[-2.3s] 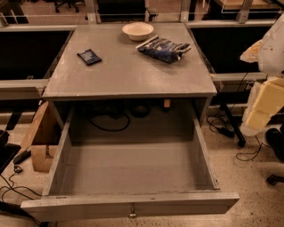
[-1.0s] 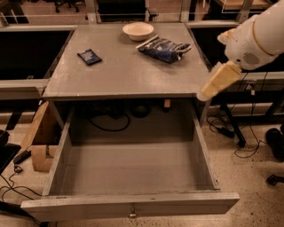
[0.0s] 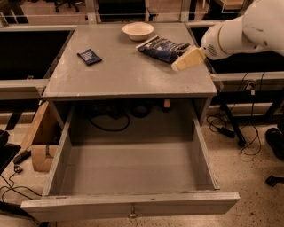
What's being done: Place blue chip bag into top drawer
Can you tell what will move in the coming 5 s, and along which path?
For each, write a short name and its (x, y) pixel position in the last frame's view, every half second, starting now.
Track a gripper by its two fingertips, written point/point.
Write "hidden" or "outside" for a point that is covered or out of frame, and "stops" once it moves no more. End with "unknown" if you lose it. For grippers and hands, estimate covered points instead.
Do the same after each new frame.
white gripper with yellow fingers: (174, 67)/(191, 47) (172, 66)/(189, 46) (165, 62)/(183, 43) (159, 56)/(176, 39) (151, 52)/(169, 35) (157, 46)/(165, 37) (161, 42)/(164, 39) (156, 48)/(166, 37) (150, 54)/(169, 36) (151, 58)/(169, 39) (154, 59)/(169, 41)

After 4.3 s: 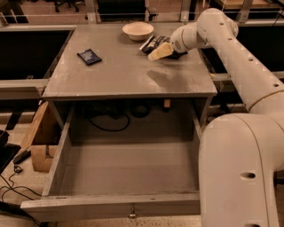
blue chip bag: (163, 47) (163, 47) (162, 47) (165, 46) (180, 40) (191, 37) (190, 44) (186, 55) (172, 81) (156, 110) (141, 140)
white gripper with yellow fingers: (150, 58)/(169, 38) (153, 58)/(169, 40) (156, 56)/(167, 43) (161, 50)/(167, 43) (176, 42)/(182, 34) (187, 39)/(196, 28) (185, 47)/(197, 33) (181, 59)/(194, 43) (169, 85)/(180, 68) (154, 115)/(164, 98) (139, 144)/(148, 128)

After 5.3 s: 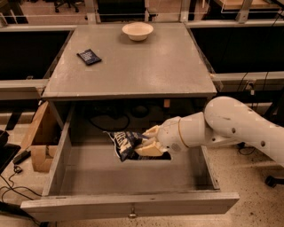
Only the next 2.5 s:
blue chip bag: (137, 146) (137, 146) (137, 145) (135, 156) (132, 166) (130, 174)
white gripper with yellow fingers: (135, 150)/(143, 134) (135, 150)/(144, 134) (135, 149)/(143, 133) (137, 156)/(146, 126) (138, 163)/(148, 118) (139, 167)/(150, 113)

